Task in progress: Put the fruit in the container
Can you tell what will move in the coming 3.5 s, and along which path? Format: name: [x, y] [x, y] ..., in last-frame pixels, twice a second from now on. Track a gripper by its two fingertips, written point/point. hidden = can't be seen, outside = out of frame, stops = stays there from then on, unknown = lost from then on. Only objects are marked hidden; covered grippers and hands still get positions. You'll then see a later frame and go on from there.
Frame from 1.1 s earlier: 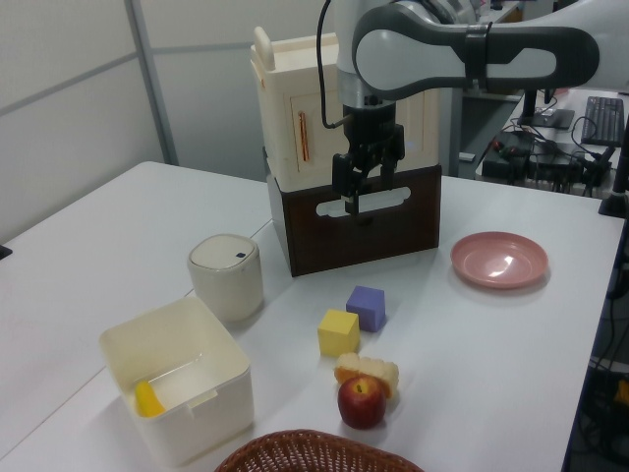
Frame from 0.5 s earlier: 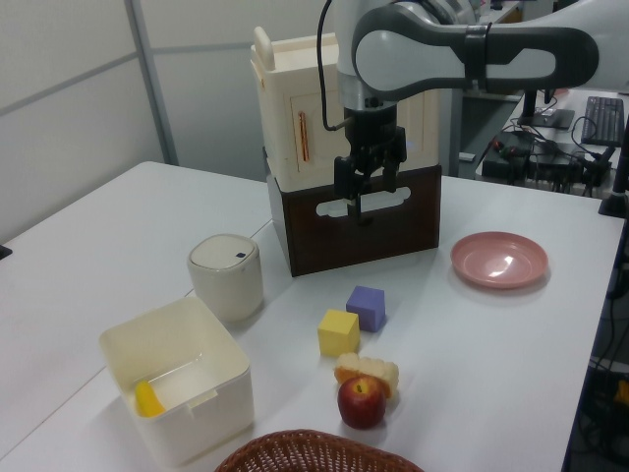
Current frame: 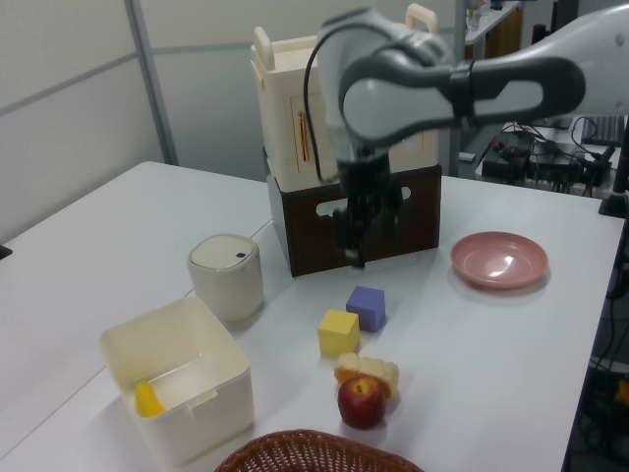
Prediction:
red apple: [362, 402] [362, 402] [362, 402] [358, 402] [303, 335] [201, 314] [207, 369] [193, 352]
yellow banana: [149, 404] [149, 404] [149, 404] [149, 404] [149, 404] [150, 404] [154, 397] [166, 392]
gripper: [390, 237]/[360, 263] [381, 314]/[356, 346] [375, 374]/[352, 411] [374, 385]/[355, 416] [326, 317]/[304, 345] [223, 294]/[197, 322] [203, 303]/[172, 338] [282, 253]/[250, 282]

